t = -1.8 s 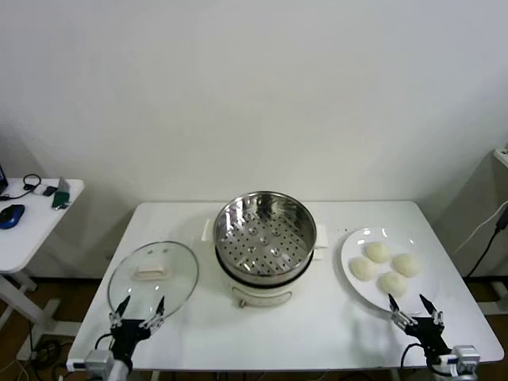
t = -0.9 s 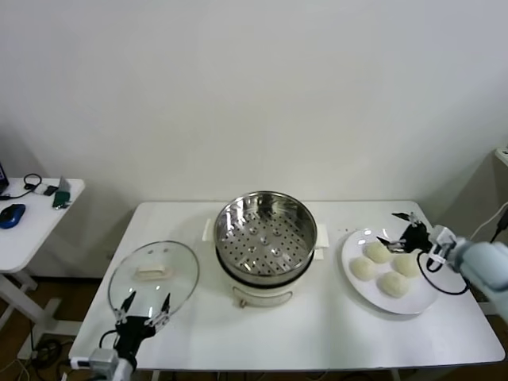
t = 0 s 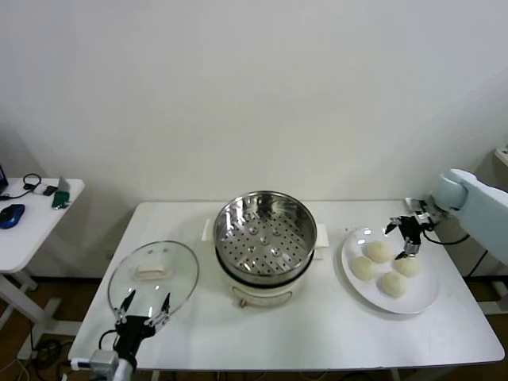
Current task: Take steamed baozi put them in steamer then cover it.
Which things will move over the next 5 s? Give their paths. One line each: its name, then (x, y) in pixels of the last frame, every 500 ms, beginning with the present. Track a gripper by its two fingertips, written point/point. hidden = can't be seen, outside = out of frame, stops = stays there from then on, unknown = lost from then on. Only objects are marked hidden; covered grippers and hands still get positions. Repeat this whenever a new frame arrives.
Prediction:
white baozi: (378, 252) (378, 252) (376, 250) (369, 223) (317, 178) (296, 193) (276, 208) (264, 217) stops
robot's right gripper: (383, 232)/(393, 257) (376, 236)/(386, 260) (373, 243)/(378, 257) (358, 195)/(366, 210) (290, 182)/(308, 192) (265, 210)/(284, 214) (254, 216)/(275, 220) (262, 202)/(289, 212) (343, 189)/(362, 214) (372, 240)/(382, 268) (367, 252)/(372, 279)

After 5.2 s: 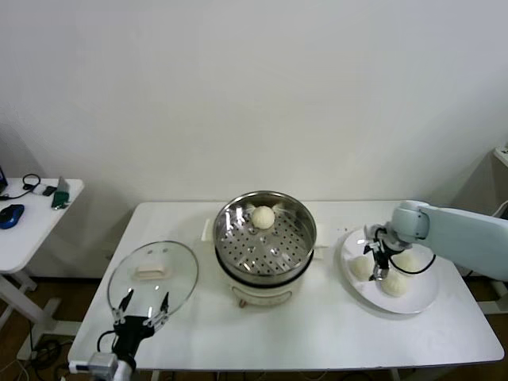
white baozi: (363, 268) (362, 267) (365, 236) (305, 200) (269, 212) (240, 236) stops
robot's left gripper: (133, 290)/(167, 292) (133, 290)/(167, 292) (136, 287)/(170, 290) (136, 284)/(170, 286) (131, 282)/(166, 284) (131, 283)/(166, 285) (133, 281)/(168, 283) (139, 279)/(173, 281) (138, 279)/(172, 281) stops
robot's right gripper: (364, 255)/(368, 281) (363, 257)/(364, 277) (361, 208)/(364, 227) (291, 187)/(296, 209) (252, 218)/(259, 239) (239, 225)/(247, 246) (253, 207)/(263, 234) (354, 205)/(367, 233) (392, 252)/(403, 281) (394, 266)/(403, 295) (390, 269)/(398, 294)

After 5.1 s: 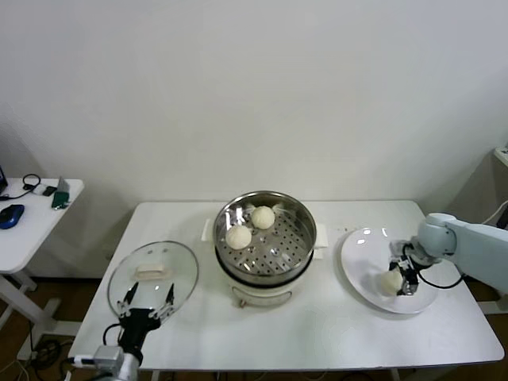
white baozi: (391, 283) (387, 263) (333, 241) (283, 224) (272, 244) (262, 261) stops
white baozi: (406, 264) (406, 264) (406, 264) (406, 264) (406, 264) (406, 264) (406, 264) (406, 264) (406, 264) (406, 262) (400, 249)
robot's right gripper: (390, 269)/(397, 293) (380, 243)/(389, 265) (314, 177)/(333, 196) (266, 236)/(292, 243) (253, 260)/(278, 263) (259, 237)/(291, 244) (356, 196)/(381, 218) (402, 229)/(419, 254) (406, 246)/(420, 271) (403, 252)/(413, 272) (395, 224)/(404, 242)

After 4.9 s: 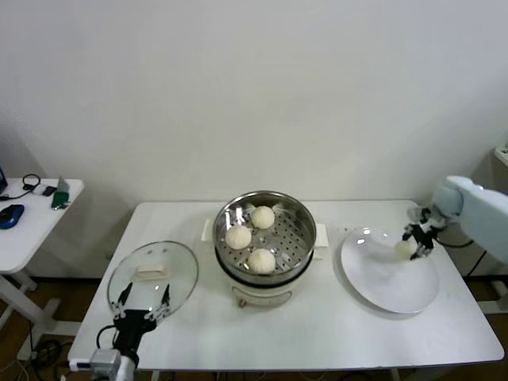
white baozi: (406, 250) (361, 239) (315, 228) (287, 224) (286, 230) (285, 234) stops
robot's left gripper: (132, 283)/(168, 284) (132, 278)/(168, 280) (127, 278)/(164, 279) (125, 279)/(161, 279) (124, 278)/(161, 278) (127, 275)/(164, 276) (128, 269)/(165, 271) (120, 264)/(157, 267) (106, 258)/(143, 268) (119, 260)/(140, 276) (137, 263)/(148, 279)
robot's right gripper: (400, 233)/(408, 250) (342, 171)/(351, 191) (289, 198)/(298, 219) (283, 223)/(292, 242) (282, 220)/(294, 245) (276, 181)/(280, 208) (308, 143)/(291, 164) (373, 177)/(347, 187) (399, 260)/(370, 263) (399, 290)/(369, 289) (402, 298)/(371, 295)

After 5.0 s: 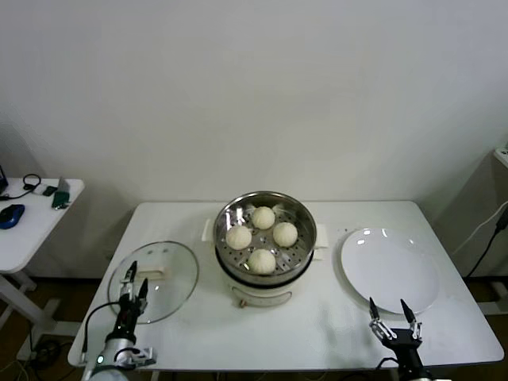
glass lid with cream handle: (153, 282) (153, 282) (153, 282) (153, 281) (147, 269) (136, 239) (159, 214) (223, 219) (253, 225) (262, 232) (264, 234)
robot's left gripper: (137, 263)/(148, 279) (139, 258)/(147, 275) (143, 253)/(149, 271) (145, 259)/(147, 267) (145, 258)/(145, 259) (126, 227)/(127, 228) (142, 188)/(143, 190) (211, 193)/(212, 195) (249, 195)/(249, 197) (257, 205)/(257, 207) (258, 204)/(258, 206)

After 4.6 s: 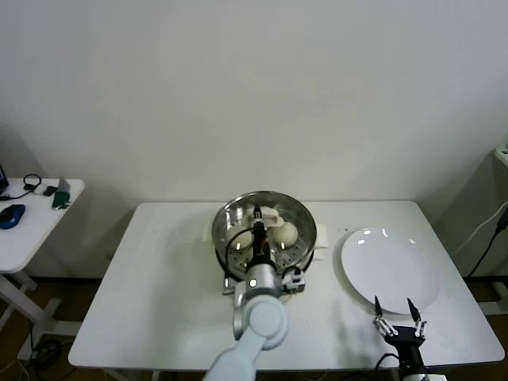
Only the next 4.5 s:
robot's left gripper: (257, 206)/(257, 208) (259, 203)/(259, 205) (260, 205)/(260, 207) (261, 206)/(261, 208) (261, 208)/(261, 210) (268, 203)/(269, 215) (257, 194)/(268, 217) (177, 206)/(208, 222) (121, 249)/(157, 256) (109, 272)/(144, 274)
robot's right gripper: (409, 297)/(376, 294) (409, 299)/(376, 295) (409, 299)/(376, 296) (409, 300)/(376, 297) (411, 300)/(377, 297) (409, 299)/(376, 296) (411, 300)/(378, 296) (410, 293)/(377, 290) (408, 288)/(375, 287) (403, 286)/(371, 286)

